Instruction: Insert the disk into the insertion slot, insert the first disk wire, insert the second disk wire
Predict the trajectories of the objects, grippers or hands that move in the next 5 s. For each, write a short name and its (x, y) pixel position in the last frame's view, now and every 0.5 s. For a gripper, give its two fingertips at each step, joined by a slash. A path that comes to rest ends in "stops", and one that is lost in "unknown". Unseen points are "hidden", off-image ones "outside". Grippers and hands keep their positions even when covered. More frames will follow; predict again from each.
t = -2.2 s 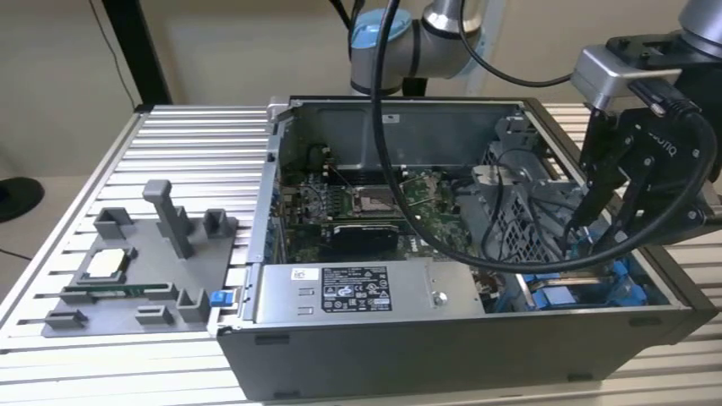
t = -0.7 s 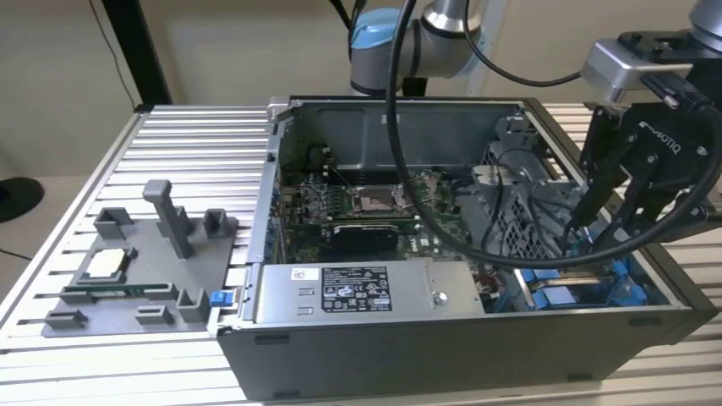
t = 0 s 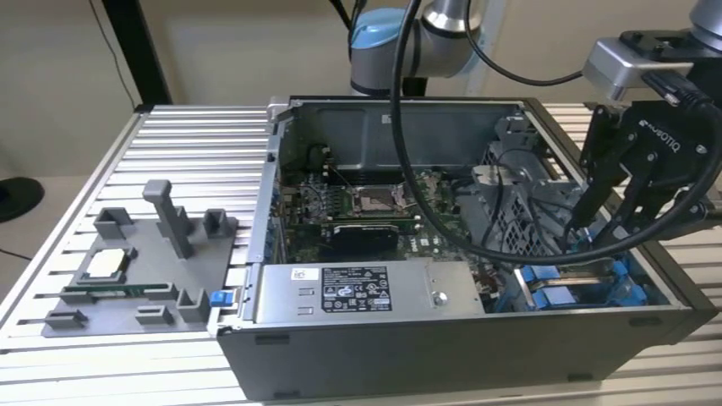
gripper: (577, 188)/(625, 255) (577, 188)/(626, 255) (578, 188)/(627, 255) (583, 188)/(633, 255) (588, 188)/(639, 254) (592, 187)/(643, 254) (594, 185)/(645, 250) (587, 182)/(635, 245) (576, 180)/(621, 244) stops

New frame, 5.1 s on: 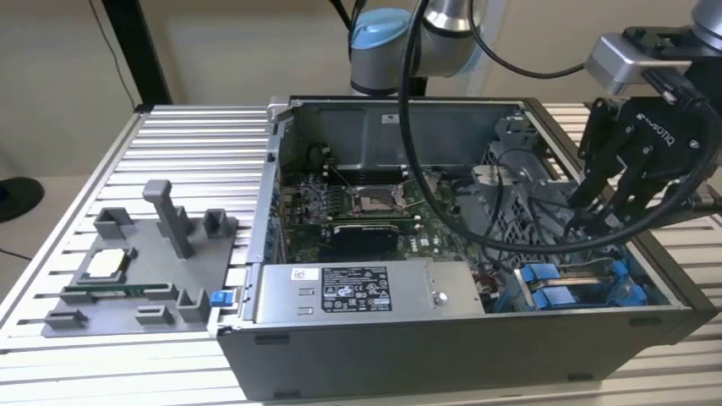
gripper: (573, 178)/(616, 243) (572, 177)/(614, 242) (572, 174)/(613, 241) (575, 176)/(616, 244) (575, 177)/(617, 246) (575, 178)/(616, 247) (579, 193)/(605, 236) (586, 218)/(586, 218) (585, 218)/(585, 218) (585, 221)/(585, 221) (585, 226)/(585, 226)

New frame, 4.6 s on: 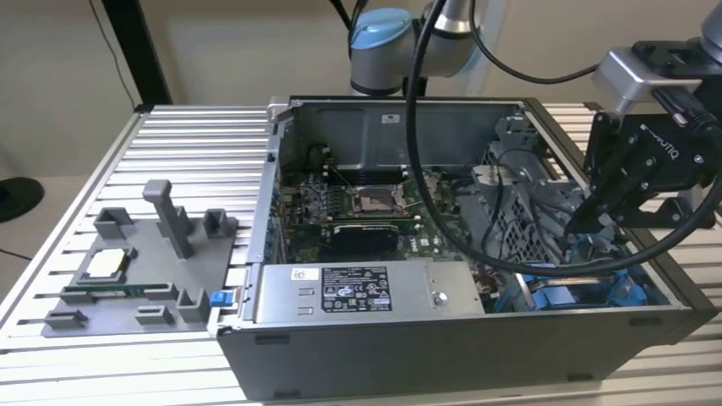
black disk cable: (560, 224) (560, 226) (561, 227) (562, 228) (565, 227) (568, 226) (571, 225) stops
gripper: (585, 222)/(585, 222) (585, 227)/(585, 227) (587, 233)/(587, 233) (588, 238)/(588, 238) (589, 242)/(589, 242) (592, 246)/(592, 246) (601, 248)/(601, 248) stops

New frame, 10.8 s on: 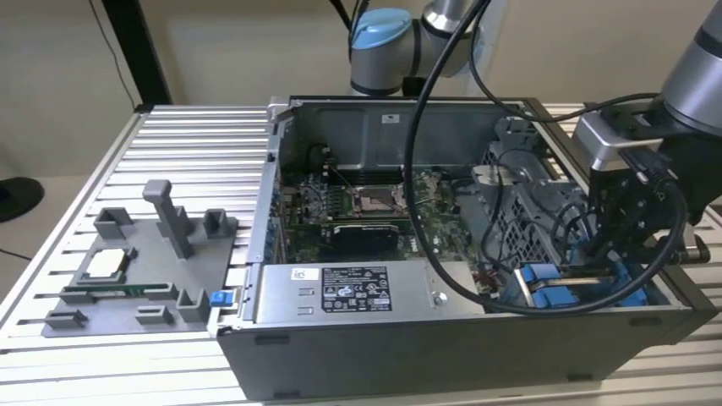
gripper: (598, 257)/(598, 257) (597, 258)/(597, 258) (595, 261)/(595, 261) (592, 264)/(592, 264) (592, 265)/(592, 265) (577, 228)/(620, 293) (580, 224)/(624, 290) (587, 214)/(633, 279) (595, 202)/(644, 268) (596, 200)/(646, 266) (601, 200)/(652, 266)

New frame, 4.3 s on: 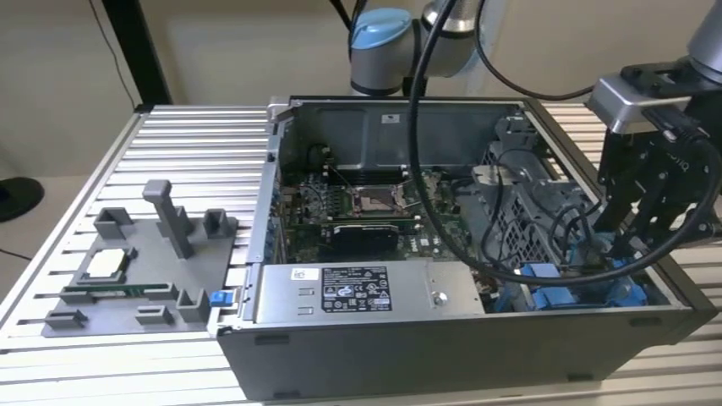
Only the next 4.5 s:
gripper: (596, 200)/(646, 266) (598, 200)/(648, 266) (607, 200)/(659, 265) (619, 199)/(673, 264) (627, 198)/(683, 263) (628, 198)/(683, 263) (627, 197)/(681, 262) (623, 190)/(673, 255) (620, 189)/(668, 255) (616, 189)/(664, 256)

